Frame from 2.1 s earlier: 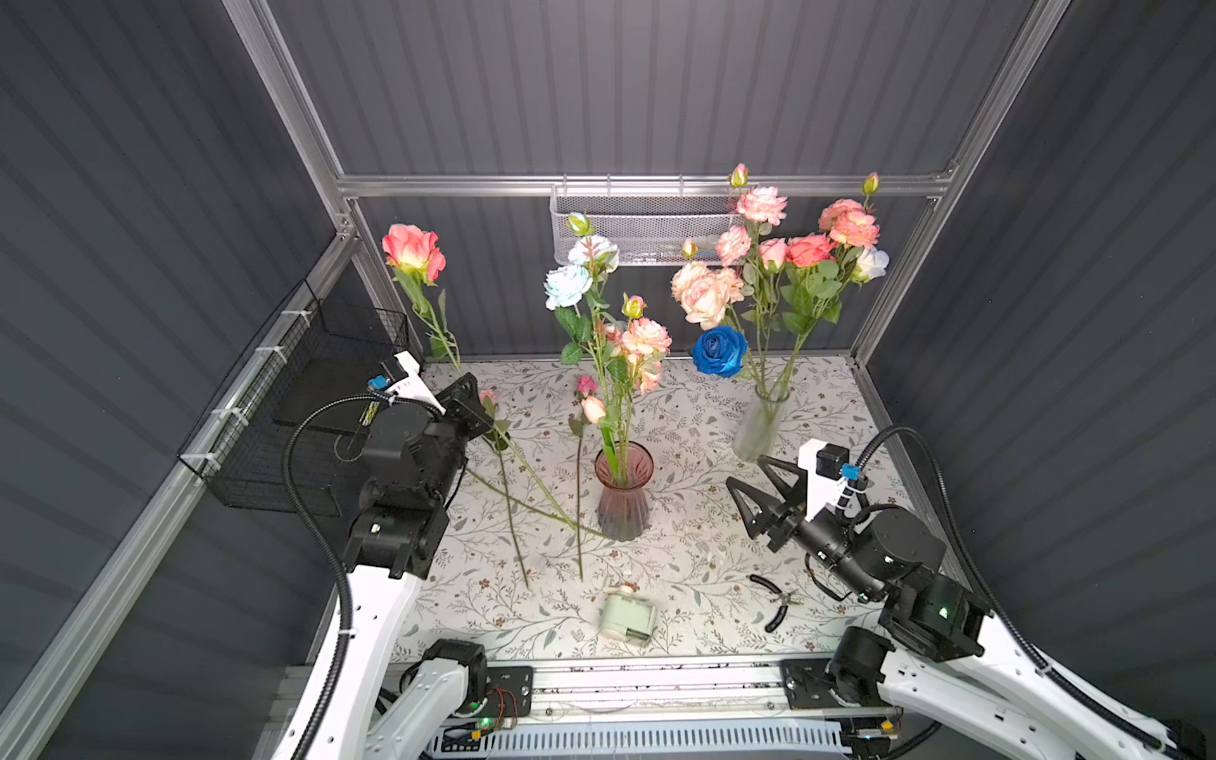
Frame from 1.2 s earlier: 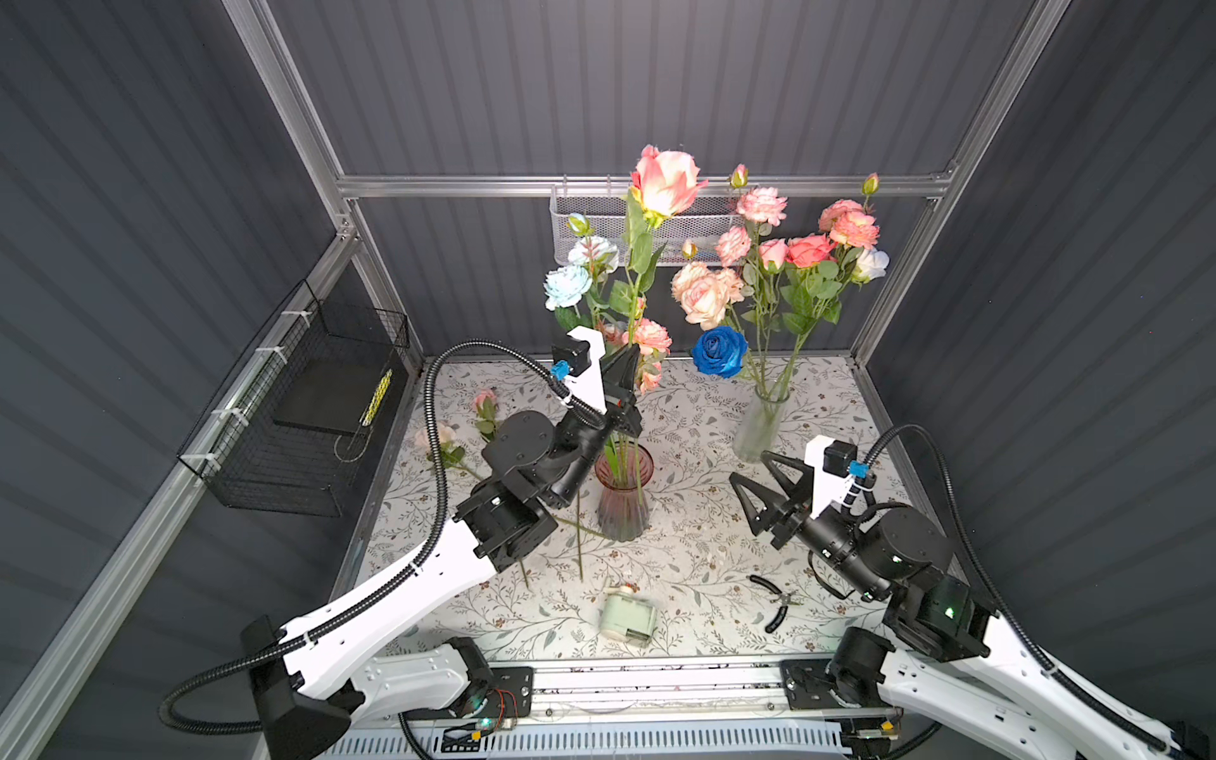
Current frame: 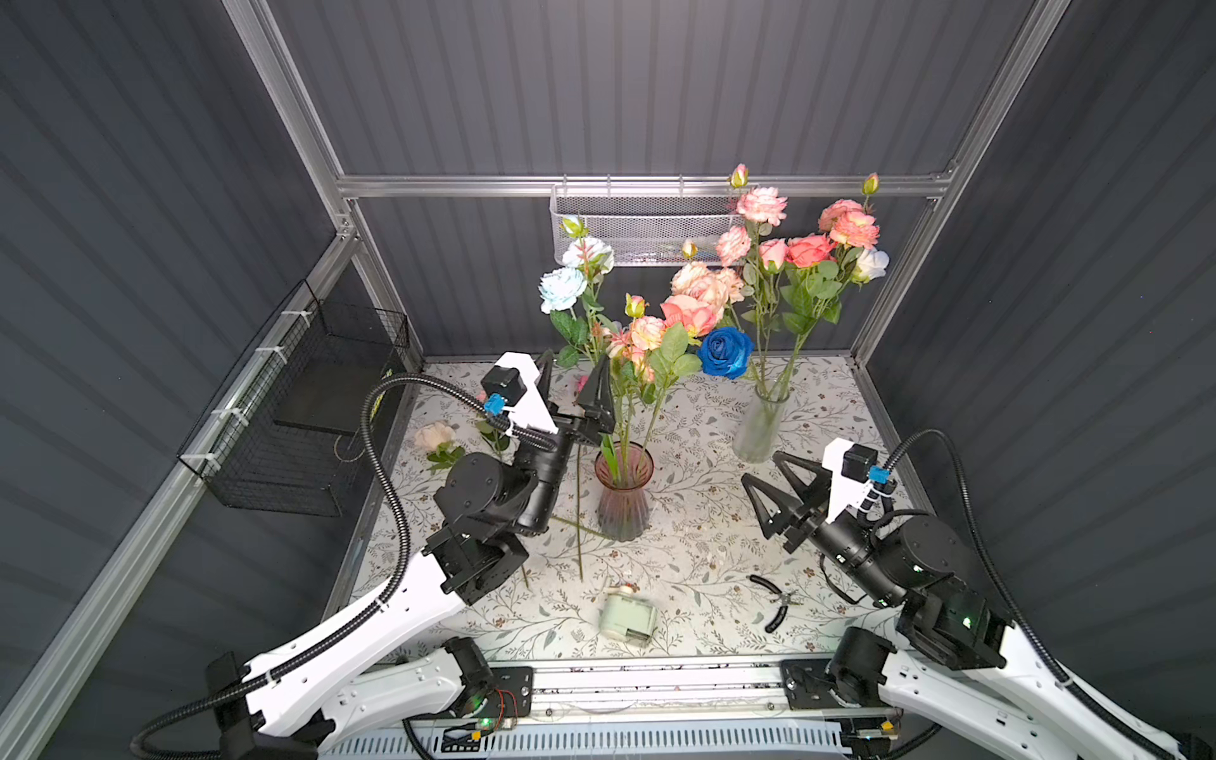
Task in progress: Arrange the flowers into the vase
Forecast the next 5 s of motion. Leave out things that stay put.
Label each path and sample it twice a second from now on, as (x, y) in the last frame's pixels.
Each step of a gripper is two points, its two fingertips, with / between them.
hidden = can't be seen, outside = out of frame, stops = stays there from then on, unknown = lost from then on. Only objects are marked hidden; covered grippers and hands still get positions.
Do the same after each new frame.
pale pink rose: (504, 484) (504, 484) (504, 484) (504, 484) (505, 478) (490, 448) (487, 418) (512, 411) (543, 417) (586, 412) (644, 376)
robot's left gripper: (554, 352)/(607, 358) (500, 425)/(552, 415) (476, 483)/(507, 464) (488, 462)/(507, 448) (497, 466)/(502, 463) (480, 421)/(481, 420) (491, 400)/(493, 399) (528, 404)/(529, 404) (548, 404)/(550, 411) (483, 410)/(516, 412) (461, 467)/(502, 442)
robot's right gripper: (742, 476)/(772, 454) (739, 478)/(769, 457) (740, 479)/(769, 457) (745, 481)/(774, 458) (743, 482)/(772, 460) (740, 482)/(769, 460) (687, 493)/(708, 465) (559, 499)/(573, 470) (533, 478)/(535, 472) (601, 451)/(602, 449) (641, 396)/(643, 394)

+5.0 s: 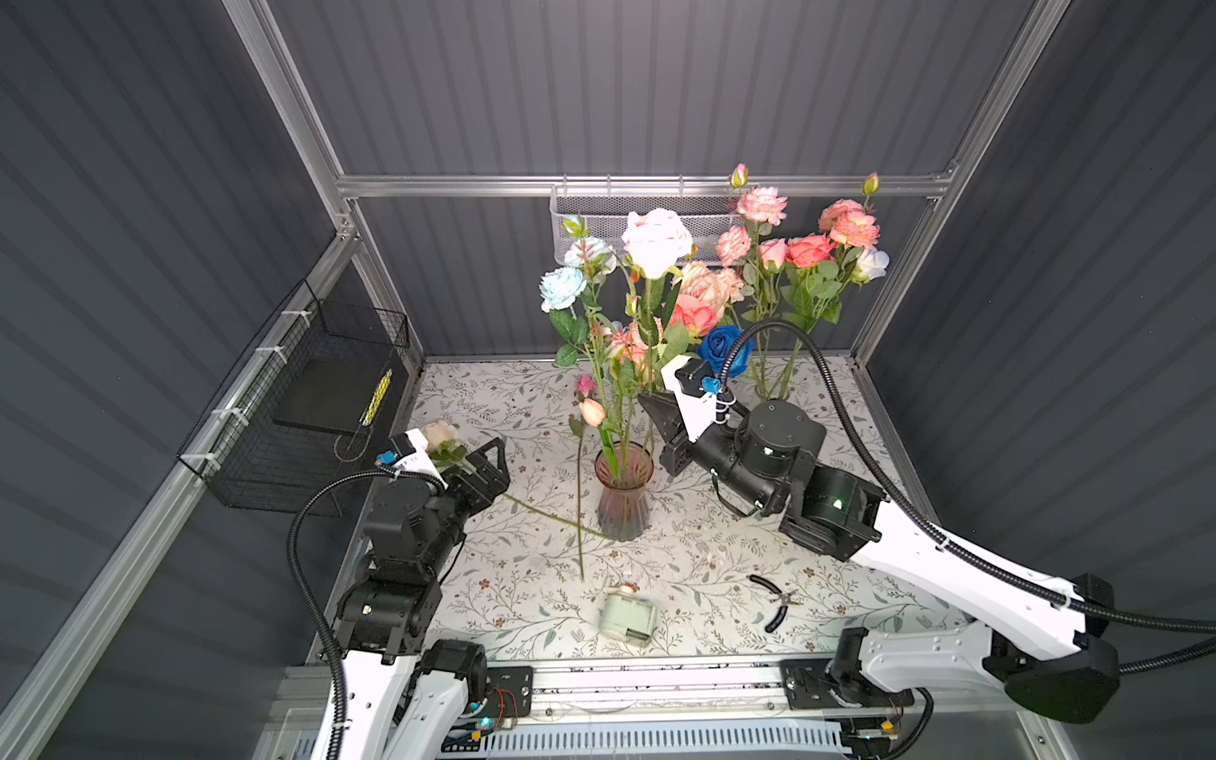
pale pink rose: (644, 376) (655, 332) (650, 333) (623, 375) (600, 408) stops
cream rose: (505, 484) (505, 484) (505, 484) (505, 484) (505, 484) (505, 484) (505, 484) (502, 488) (481, 467) (463, 439) (452, 413)
robot's left gripper: (461, 467)/(502, 442) (464, 472)/(505, 447) (466, 473)/(507, 448) (468, 478)/(509, 453) (483, 496)/(515, 473) (466, 500)/(493, 474) (476, 483)/(490, 468) (483, 478)/(485, 477) (460, 456)/(462, 455) (445, 423)/(448, 421) (452, 395)/(455, 394)
robot's right gripper: (641, 396)/(643, 394) (656, 358)/(659, 356) (616, 380)/(618, 378) (617, 461)/(643, 440) (652, 476)/(678, 453) (679, 481)/(704, 459) (689, 481)/(715, 459) (689, 481)/(715, 460) (691, 480)/(717, 459) (689, 481)/(716, 460) (640, 500)/(654, 464)

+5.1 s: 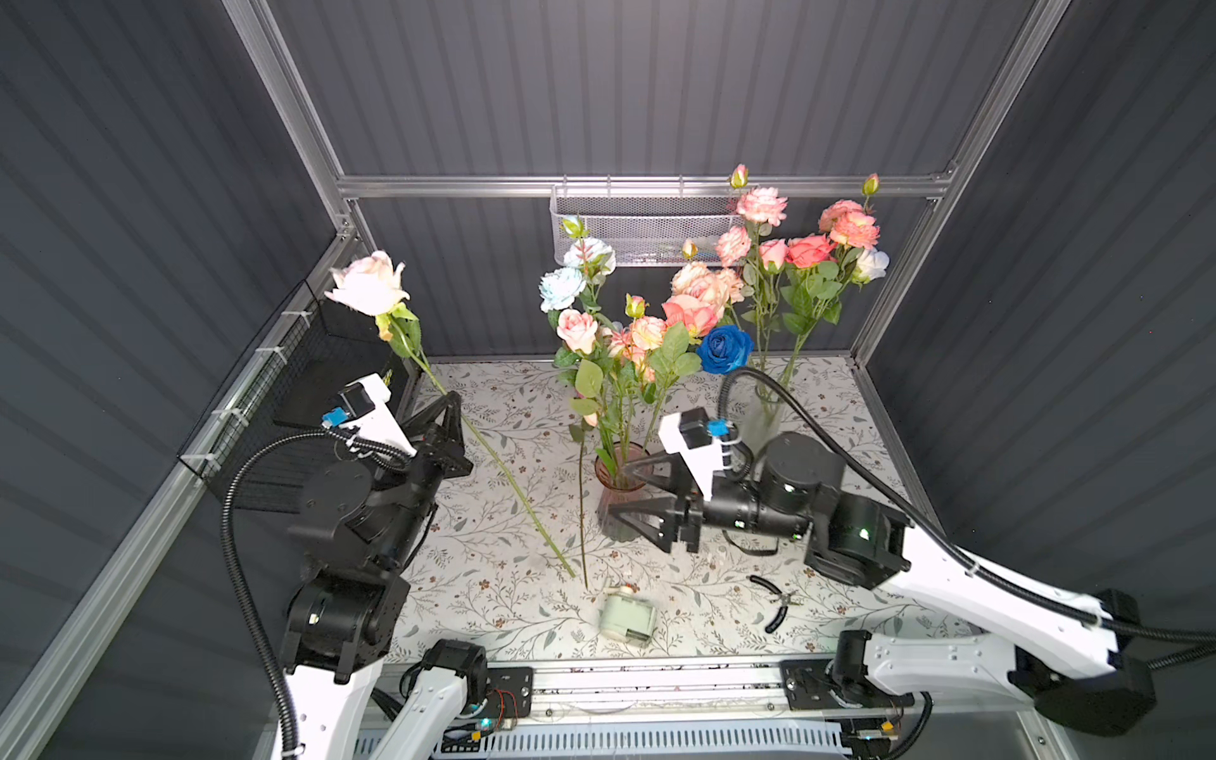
cream rose: (450, 408) (484, 408) (560, 396) (618, 374) (620, 349) (623, 326) (611, 352) (584, 402) (570, 397) stops
robot's left gripper: (457, 394)/(459, 394) (513, 415)/(515, 417) (503, 398)/(541, 430) (480, 425)/(524, 426) (486, 438)/(529, 435) (487, 438)/(531, 435) (489, 440)/(533, 436) (500, 451)/(541, 443) (519, 485)/(555, 470) (547, 518)/(587, 508) (554, 511)/(586, 506)
robot's right gripper: (610, 509)/(622, 470) (505, 495)/(515, 461) (551, 488)/(552, 485) (634, 415)/(636, 412) (623, 388)/(625, 385) (647, 373)/(649, 370) (610, 415)/(612, 413) (622, 464)/(647, 443) (680, 480)/(706, 458) (698, 483)/(726, 463) (714, 484)/(742, 464)

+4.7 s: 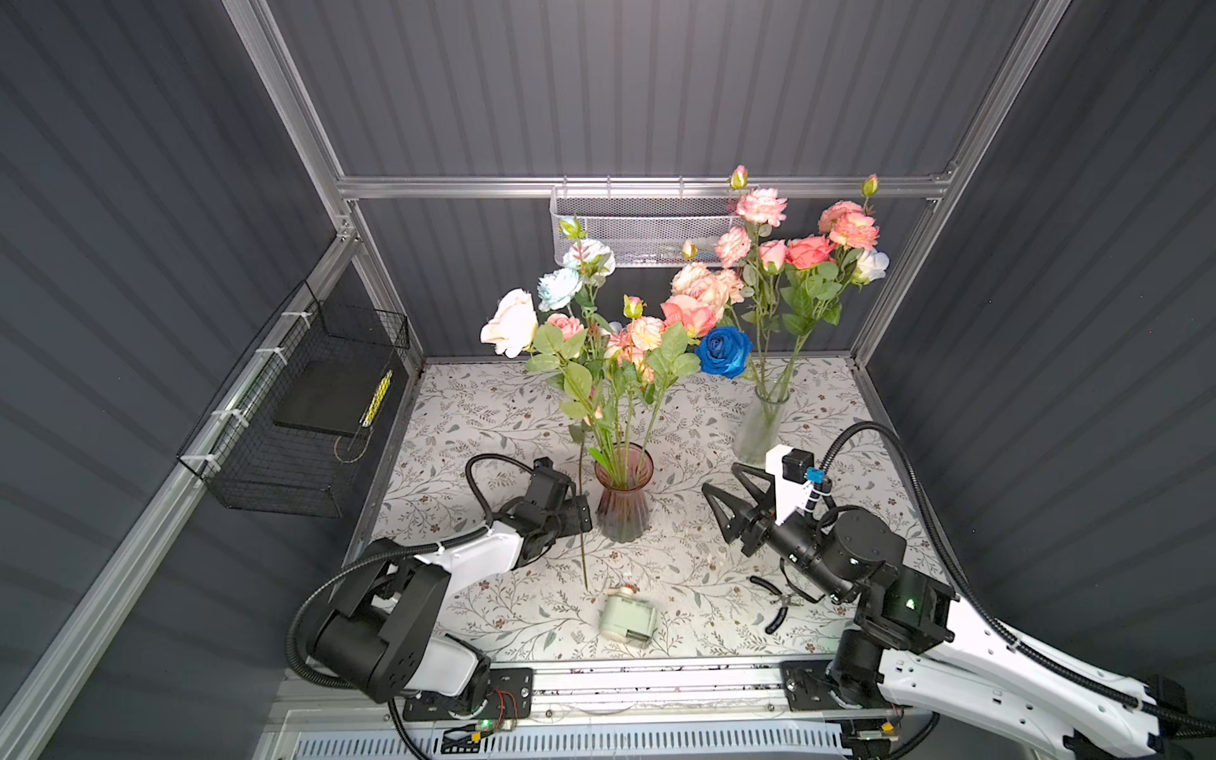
hot pink rose: (581, 481) (581, 481) (553, 479) (456, 536) (456, 536) (456, 536) (454, 528) (456, 528) (459, 519) (463, 511) (471, 500)
robot's left gripper: (550, 516)/(588, 508) (551, 510)/(580, 507) (544, 517)/(546, 516) (527, 512)/(528, 511) (466, 533)/(489, 507) (433, 549)/(446, 516) (436, 522)/(437, 520) (461, 509)/(462, 508) (439, 528)/(451, 506) (443, 522)/(454, 501) (465, 497)/(466, 496)
robot's right gripper: (704, 484)/(732, 465) (716, 483)/(744, 464) (730, 484)/(758, 466) (731, 486)/(758, 468) (733, 487)/(761, 468) (740, 490)/(767, 471) (737, 492)/(765, 473) (730, 492)/(758, 473) (733, 490)/(761, 471) (740, 489)/(768, 470) (747, 489)/(776, 470)

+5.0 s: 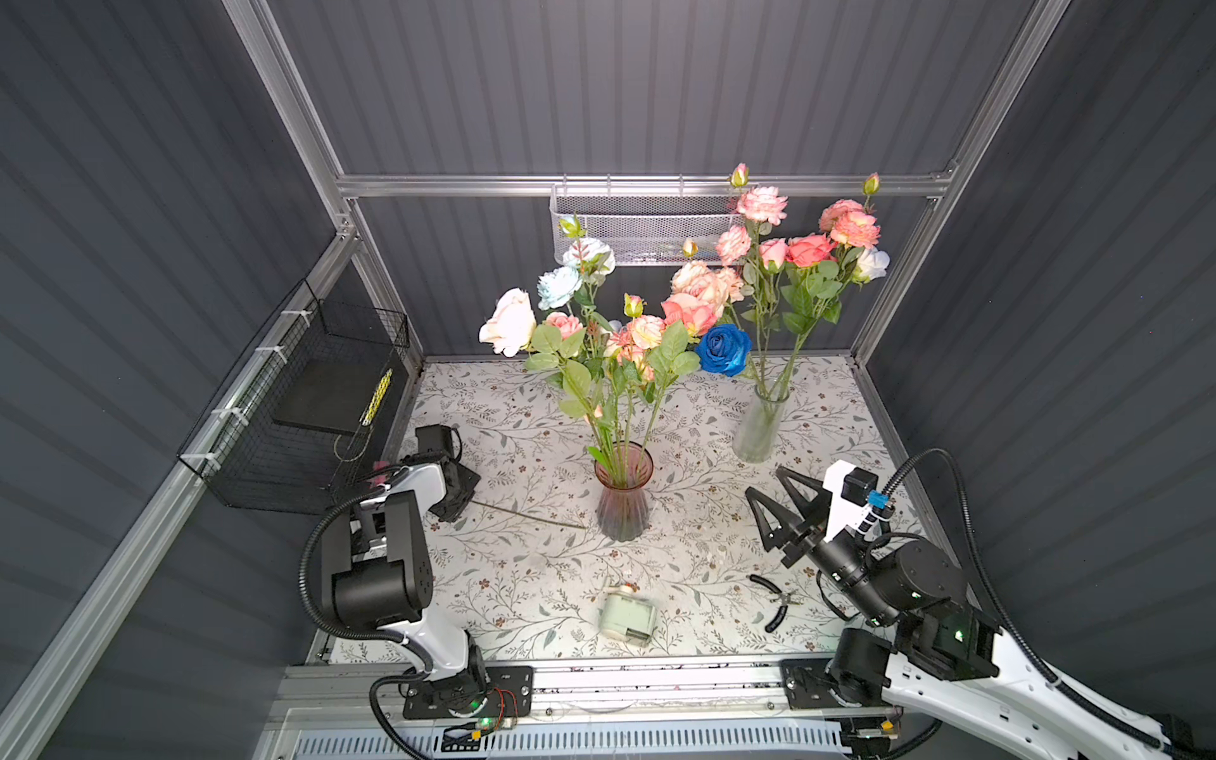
hot pink rose: (471, 500) (474, 500) (476, 500) (480, 505) (484, 512) (488, 509) (494, 486) (499, 463) (495, 442) (472, 413) (489, 395)
robot's left gripper: (464, 498)/(464, 497) (475, 486)/(476, 485) (442, 509)/(464, 483) (434, 503)/(455, 480) (447, 484)/(448, 483) (462, 492)/(464, 490) (470, 468)/(472, 467) (469, 430)/(471, 428) (477, 378)/(479, 377) (455, 380)/(457, 380) (507, 378)/(508, 380)
robot's right gripper: (747, 489)/(775, 469) (747, 490)/(775, 470) (743, 490)/(772, 470) (745, 491)/(775, 471) (745, 491)/(775, 471) (744, 491)/(774, 471) (736, 492)/(766, 472) (734, 487)/(763, 466) (726, 486)/(755, 462) (676, 494)/(693, 456) (573, 482)/(578, 438)

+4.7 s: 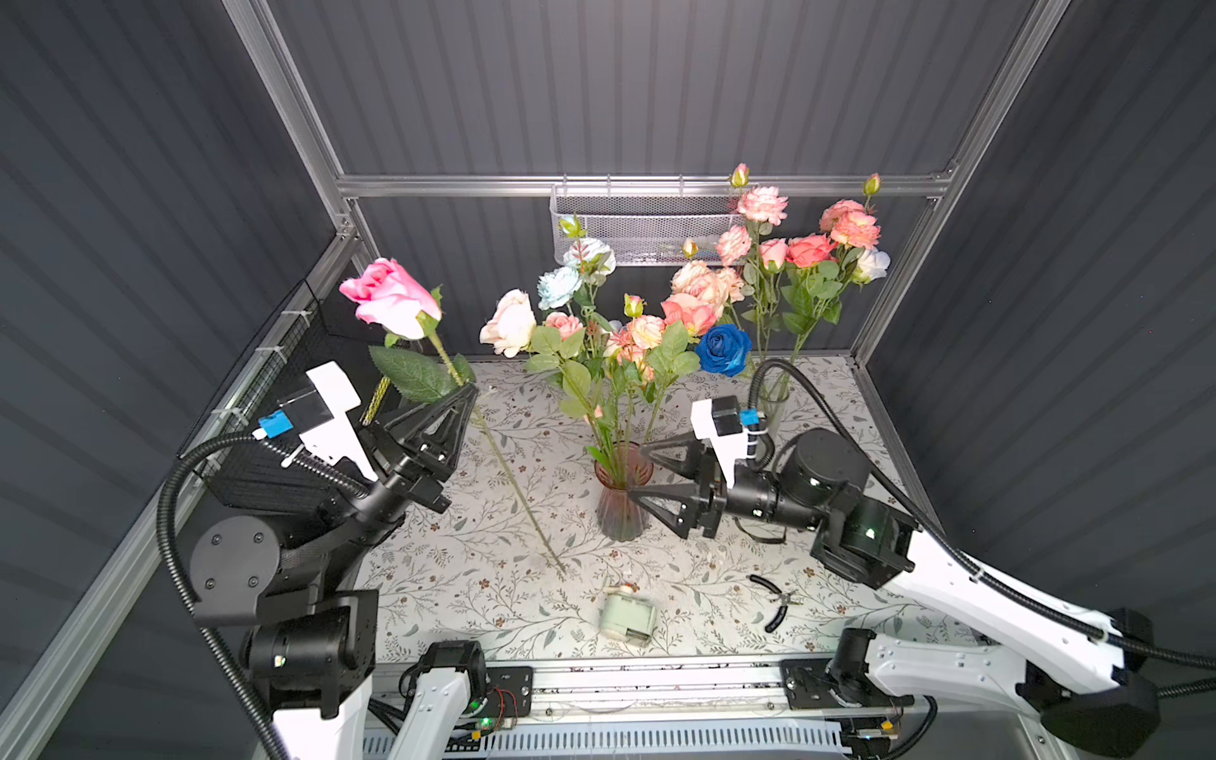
hot pink rose: (456, 395) (517, 395) (578, 395) (632, 381) (636, 354) (613, 389) (602, 404) (576, 405) stops
robot's left gripper: (472, 382)/(475, 383) (513, 386)/(514, 388) (507, 372)/(524, 414) (446, 410)/(483, 400) (456, 433)/(492, 415) (465, 439)/(500, 419) (467, 443)/(502, 419) (472, 465)/(508, 435) (441, 477)/(485, 456) (453, 475)/(497, 463) (459, 471)/(504, 462)
robot's right gripper: (629, 494)/(638, 453) (538, 481)/(539, 442) (527, 472)/(527, 470) (647, 425)/(648, 422) (631, 366)/(633, 364) (628, 424)/(630, 422) (655, 463)/(686, 432) (713, 484)/(750, 452) (751, 485)/(792, 460) (753, 475)/(802, 461) (784, 445)/(839, 454)

